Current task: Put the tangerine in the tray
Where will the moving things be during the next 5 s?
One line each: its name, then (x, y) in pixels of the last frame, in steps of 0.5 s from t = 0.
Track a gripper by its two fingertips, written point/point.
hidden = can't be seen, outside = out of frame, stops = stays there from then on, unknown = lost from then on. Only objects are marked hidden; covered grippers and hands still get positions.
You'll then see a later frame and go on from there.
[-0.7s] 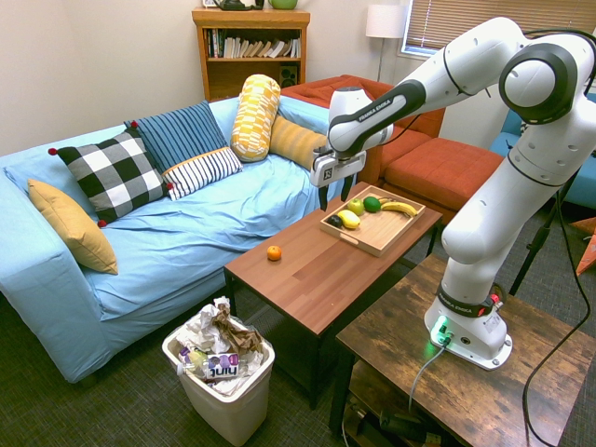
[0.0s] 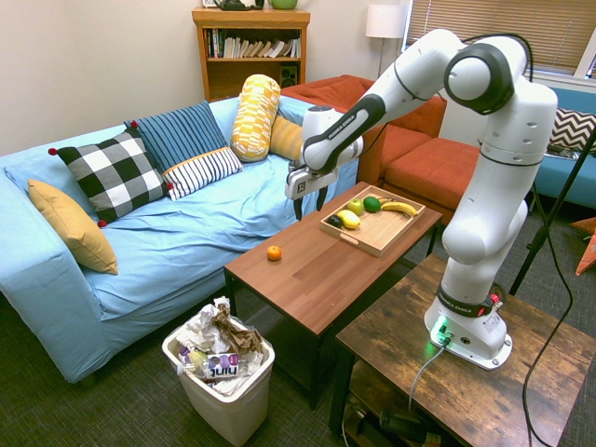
orange tangerine: (274, 253) (274, 253) (274, 253) (274, 253) (274, 253) (283, 226) (332, 197) (376, 193) (374, 217) (370, 226) (370, 225)
robot gripper: (299, 220)/(319, 210) (288, 235)/(307, 224) (277, 250)/(295, 238) (269, 258)/(286, 248) (269, 255)/(282, 248) (278, 228)/(288, 222) (326, 199)/(337, 194) (370, 194)/(381, 191) (368, 218)/(380, 214) (366, 227)/(377, 223) (364, 224)/(378, 220)

